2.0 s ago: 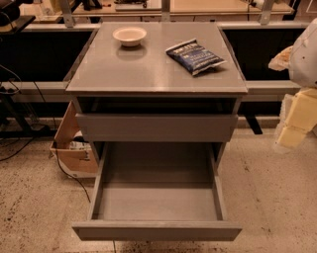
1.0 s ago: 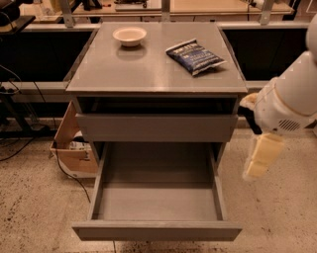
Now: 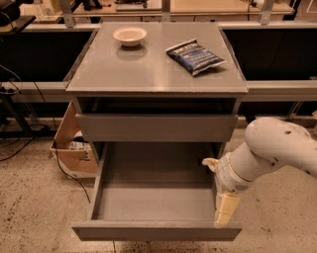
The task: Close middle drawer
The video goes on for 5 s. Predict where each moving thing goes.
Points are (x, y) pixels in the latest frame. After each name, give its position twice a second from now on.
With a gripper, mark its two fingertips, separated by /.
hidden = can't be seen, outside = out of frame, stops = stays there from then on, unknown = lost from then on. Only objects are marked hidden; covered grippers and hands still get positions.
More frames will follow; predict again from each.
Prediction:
gray cabinet drawer: (157, 191) (157, 191) (157, 191) (157, 191) (157, 191) (157, 190) (157, 189) (157, 177) (158, 170) (158, 166) (158, 163)
robot gripper: (203, 162)/(219, 226) (202, 165)/(216, 228) (198, 173)/(205, 233) (192, 177)/(198, 234) (186, 180)/(192, 235) (180, 183)/(186, 235) (174, 185)/(183, 235) (169, 191)/(172, 213) (164, 189)/(164, 200) (158, 184)/(159, 191) (153, 178)/(154, 182)

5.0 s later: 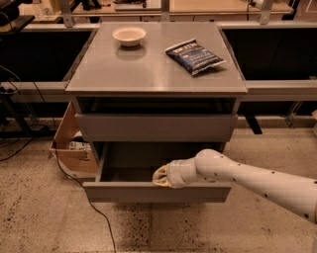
gray cabinet drawer: (158, 163) (158, 163) (158, 163) (158, 162) (158, 161) (158, 159) (158, 156) (158, 152) (158, 152) (158, 151) (158, 148)
robot gripper: (153, 178)/(154, 182) (163, 183)/(164, 187) (172, 188)/(173, 192) (180, 192)/(180, 196) (183, 192)/(183, 196) (184, 191)/(184, 195) (180, 189)/(180, 192) (175, 184)/(175, 187) (175, 184)/(175, 187) (171, 180)/(172, 184) (167, 175)/(168, 178)

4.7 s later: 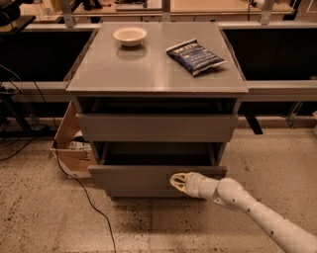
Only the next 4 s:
gray cabinet drawer: (158, 150) (158, 146) (158, 144) stops
robot gripper: (170, 179)/(171, 182) (166, 173)/(166, 176) (163, 170)/(164, 173) (162, 167)/(163, 170) (167, 167)/(167, 170) (175, 169)/(175, 171) (184, 167)/(184, 170) (193, 163)/(193, 166) (200, 155)/(200, 159)

